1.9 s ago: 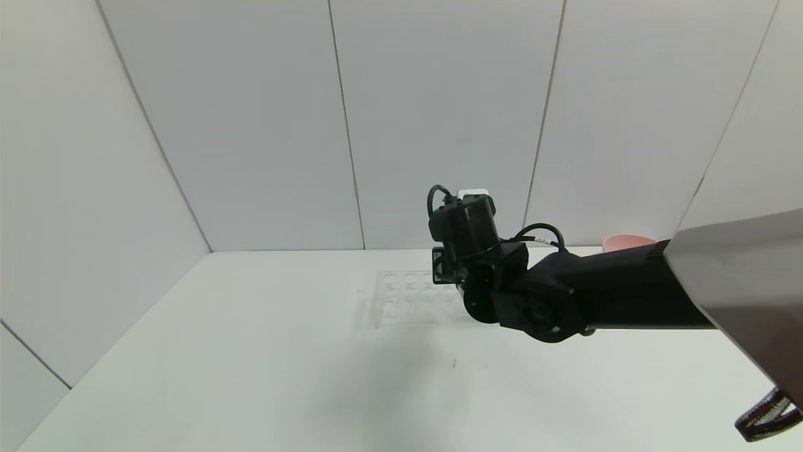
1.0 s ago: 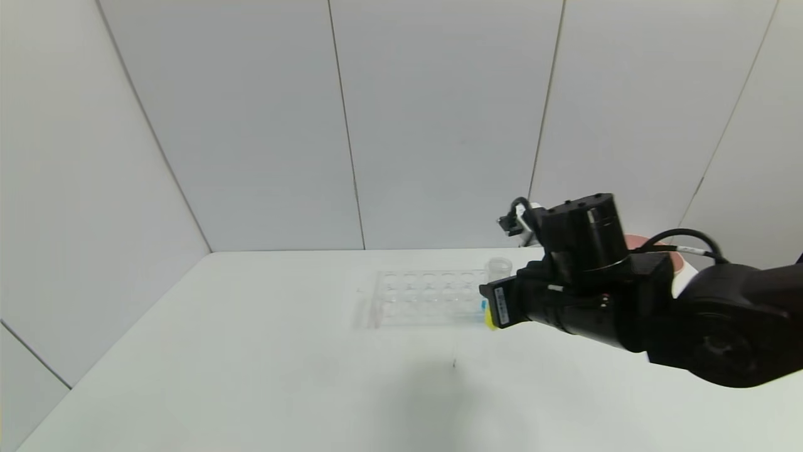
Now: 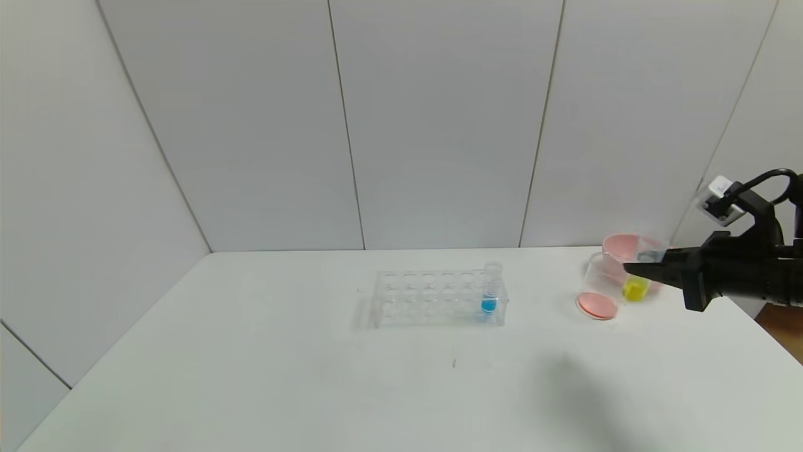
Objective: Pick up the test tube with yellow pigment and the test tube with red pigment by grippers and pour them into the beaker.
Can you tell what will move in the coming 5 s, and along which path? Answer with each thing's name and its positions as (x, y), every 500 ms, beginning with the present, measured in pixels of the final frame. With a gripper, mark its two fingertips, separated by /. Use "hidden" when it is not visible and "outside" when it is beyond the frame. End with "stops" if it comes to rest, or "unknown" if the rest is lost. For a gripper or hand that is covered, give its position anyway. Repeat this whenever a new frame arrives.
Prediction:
test tube with yellow pigment: (642, 269) (657, 260) (672, 252) (679, 245) (662, 248) (661, 252) (666, 255) stops
robot's right gripper: (636, 269)/(645, 261) (657, 255)/(665, 248) (668, 258)/(673, 250) (664, 243)/(669, 233) (647, 253)/(651, 243) (651, 255)/(654, 245) (656, 262)/(659, 251) (660, 262)/(663, 250) (669, 261)/(671, 247) (662, 262)/(663, 249) (657, 265)/(657, 252)

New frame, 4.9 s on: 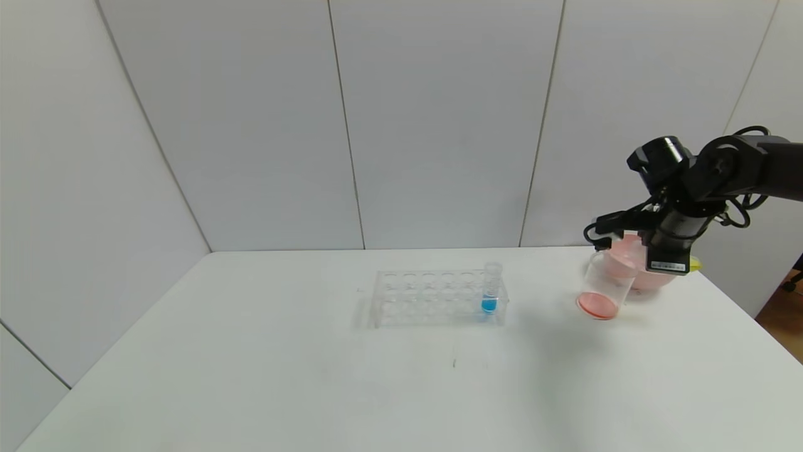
test tube with yellow pigment: (666, 256) (670, 253) (674, 248) (678, 242) (679, 234) (676, 232) (675, 231) (675, 230) (659, 242) (672, 237) (698, 223)
robot's right gripper: (656, 265)/(656, 252) (656, 263)/(656, 250) (667, 255)/(665, 241) (667, 251)/(665, 237) (672, 238)/(667, 224) (669, 238)/(663, 224) (669, 238)/(662, 224) (668, 237)/(662, 223) (648, 247)/(652, 233) (638, 256)/(648, 246) (685, 220)/(698, 214)

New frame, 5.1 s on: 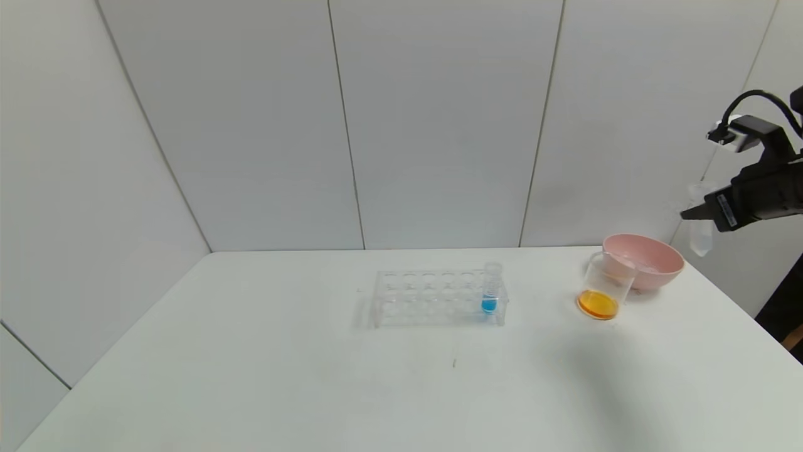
test tube with yellow pigment: (700, 220) (691, 190) (670, 203) (667, 216) (664, 229) (655, 244) (644, 257) (640, 263) stops
robot's right gripper: (689, 214)/(702, 209) (679, 184)/(693, 182) (663, 193)/(676, 191) (652, 215)/(664, 213) (655, 228)/(667, 227) (655, 229)/(667, 228) (644, 232)/(674, 228) (636, 217)/(677, 215) (602, 210)/(652, 211) (630, 198)/(688, 199) (726, 211)/(797, 211)

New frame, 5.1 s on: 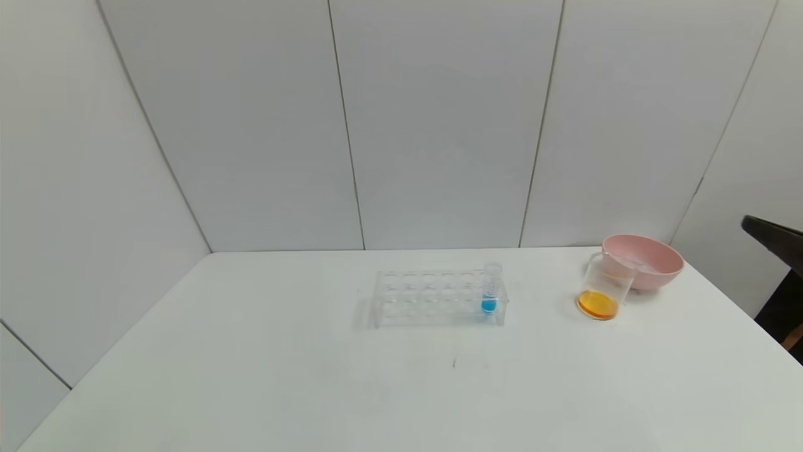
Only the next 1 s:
robot's right gripper: (760, 228)/outside outside outside

